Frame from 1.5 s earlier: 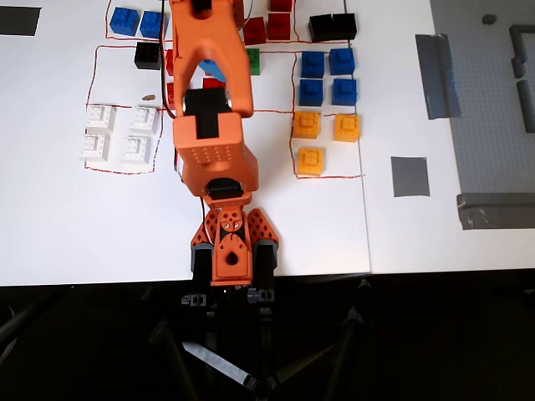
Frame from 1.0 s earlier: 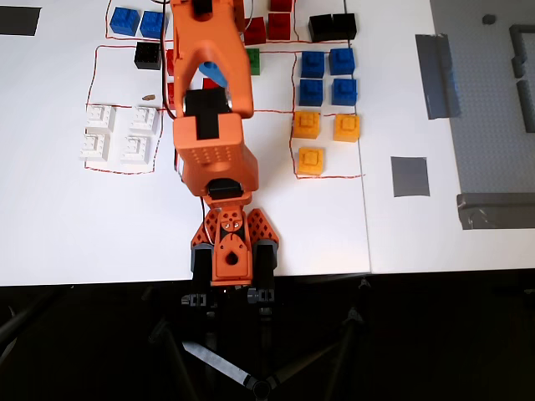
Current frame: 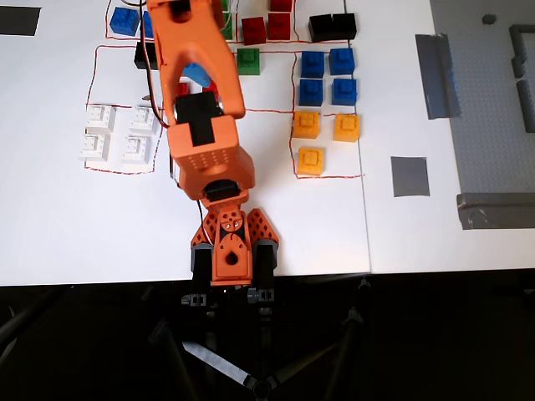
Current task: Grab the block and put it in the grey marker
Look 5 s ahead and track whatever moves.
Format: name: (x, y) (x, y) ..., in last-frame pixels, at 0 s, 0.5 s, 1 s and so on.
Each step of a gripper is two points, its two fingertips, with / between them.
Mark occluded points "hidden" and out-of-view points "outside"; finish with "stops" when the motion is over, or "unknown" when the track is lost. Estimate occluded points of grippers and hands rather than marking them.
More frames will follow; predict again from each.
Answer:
orange robot arm gripper: (179, 67)/(214, 61) (148, 62)/(183, 51) (118, 57)/(152, 41) (96, 54)/(130, 33) (108, 57)/(142, 37) (119, 59)/(154, 41) (126, 62)/(160, 44) (129, 63)/(161, 48) (136, 62)/(160, 50) (137, 61)/(159, 50) (125, 57)/(146, 44)

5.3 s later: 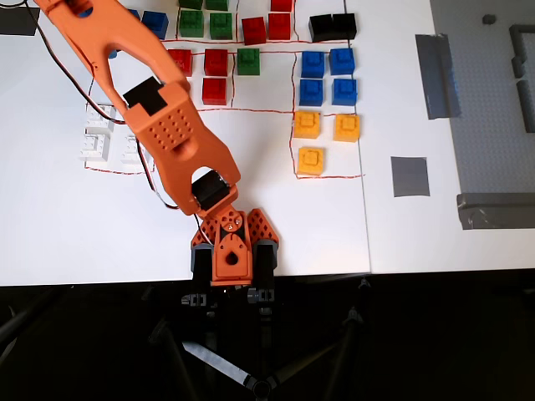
black block: hidden (213, 68) (279, 103) (346, 138) (412, 173) (415, 175) hidden (421, 178) stops
orange robot arm gripper: (107, 50)/(128, 35) (201, 68)/(226, 66) (271, 99)/(290, 105) (341, 129)/(353, 145) (410, 160)/(417, 184) (413, 162)/(420, 186) (418, 161)/(423, 190) (424, 158)/(431, 190) (392, 122)/(407, 149) (290, 82)/(316, 94) (227, 70)/(255, 72)

